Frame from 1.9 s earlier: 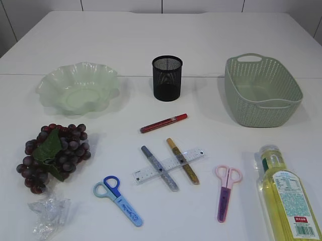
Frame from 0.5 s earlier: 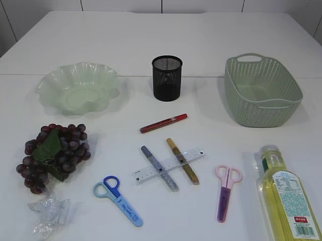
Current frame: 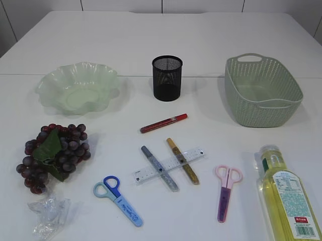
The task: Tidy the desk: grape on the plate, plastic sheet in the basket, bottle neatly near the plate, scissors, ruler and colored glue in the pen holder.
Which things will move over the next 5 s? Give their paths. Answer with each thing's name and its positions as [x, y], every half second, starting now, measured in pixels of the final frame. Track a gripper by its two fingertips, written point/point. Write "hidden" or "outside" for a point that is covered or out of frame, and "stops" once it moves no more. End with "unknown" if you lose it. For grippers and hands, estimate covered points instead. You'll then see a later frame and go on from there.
bunch of dark purple grapes: [54, 157] [54, 157] [54, 157] [54, 157] [54, 157] [54, 157] [53, 157] [51, 157] [49, 158] [42, 97] [47, 58]
robot's left gripper: outside outside outside [31, 111]/[53, 104] [50, 127]/[72, 120] [51, 139]/[77, 131] [56, 148]/[81, 140] [62, 148]/[77, 144] [63, 144]/[72, 141] [52, 92]/[60, 89] [30, 16]/[38, 11]

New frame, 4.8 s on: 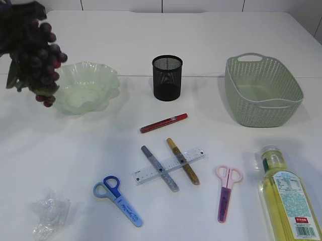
bunch of dark purple grapes: [38, 63] [57, 52] [75, 46] [79, 84] stops
robot's left gripper: [37, 49]/[46, 45] [44, 4]/outside [78, 32]/[85, 29] [77, 60]/[98, 51] [44, 27]/[68, 23] outside/[9, 15] outside outside/[26, 189] [24, 209]/[56, 202] [40, 214]/[70, 207] [46, 219]/[64, 214]

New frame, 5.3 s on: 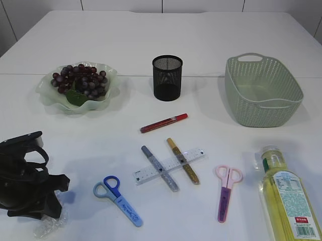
crumpled clear plastic sheet: [50, 215] [50, 198] [69, 99] [120, 97] [162, 96] [176, 97] [177, 102] [178, 105] [178, 107] [182, 105] [206, 73]
robot's left gripper: [51, 218]/[59, 216] [49, 202]/[56, 201] [69, 103]/[73, 100] [117, 87]/[119, 82] [166, 99]/[170, 94] [176, 97]/[179, 92] [177, 100]/[181, 96] [178, 102]/[182, 97] [178, 102]/[181, 98] [168, 110]/[188, 89] [138, 92]/[153, 74]
robot's right gripper: outside outside [302, 90]/outside [265, 45]/[281, 71] [250, 47]/[266, 74] [224, 47]/[237, 76] [172, 56]/[187, 85] [169, 70]/[178, 86] [173, 77]/[173, 78] [174, 78]/[174, 79] [204, 52]/[205, 53]

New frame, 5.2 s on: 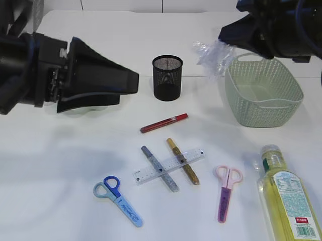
crumpled clear plastic sheet: [216, 58] [247, 62] [252, 61] [254, 76] [258, 92] stops
robot's left gripper: [123, 95]/[137, 84] [51, 131]/[71, 132] outside/[18, 159] outside outside outside outside outside outside outside outside
robot's right gripper: [222, 38]/[223, 39] [256, 45]/[256, 45] [259, 47]/[260, 47] [253, 56]/[264, 57] [255, 54]/[270, 55] [259, 40]/[274, 43] [220, 35]/[228, 47] [225, 76]/[238, 83] [292, 95]/[312, 98] [309, 169]/outside [285, 167]/[313, 168]

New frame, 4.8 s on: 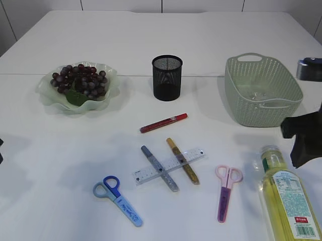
bottle of yellow liquid: [288, 199] [288, 199] [288, 199] [288, 199] [288, 199] [281, 185] [266, 157] [216, 96] [173, 67] [170, 61] [173, 58]
robot's left gripper: outside outside outside outside outside outside outside outside outside/[17, 136] [17, 83]/[40, 84] [55, 54]/[71, 53]
robot's right gripper: [296, 162]/outside [267, 181]/[305, 181] [269, 182]/[306, 181] [266, 190]/[302, 189] [263, 197]/[296, 196] [266, 195]/[293, 194] [251, 151]/[275, 147] [179, 81]/[192, 76] [152, 44]/[162, 40] [150, 43]/[160, 35] [153, 42]/[165, 34]

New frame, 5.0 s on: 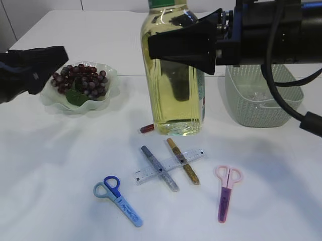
bottle of yellow liquid: [173, 58] [169, 61] [168, 67] [168, 70] [167, 68] [167, 65] [167, 61] [167, 62] [167, 66] [154, 64] [136, 54]
robot's left gripper: [48, 55]/[65, 54] [110, 99]/[118, 106] [136, 93]/[145, 103] [164, 86]/[171, 97] [176, 94]/[185, 104] [182, 88]/[191, 99] [186, 87]/[194, 97] [186, 89]/[193, 97] [185, 91]/[192, 101] [169, 88]/[174, 97] [151, 77]/[158, 84]
robot's right gripper: [153, 42]/[165, 34] [149, 42]/[159, 33] [147, 45]/[155, 35] [147, 52]/[155, 41] [147, 44]/[154, 34] [146, 41]/[154, 32] [147, 41]/[155, 32] [146, 43]/[155, 33] [147, 52]/[160, 40] [147, 53]/[161, 42] [151, 51]/[167, 42]

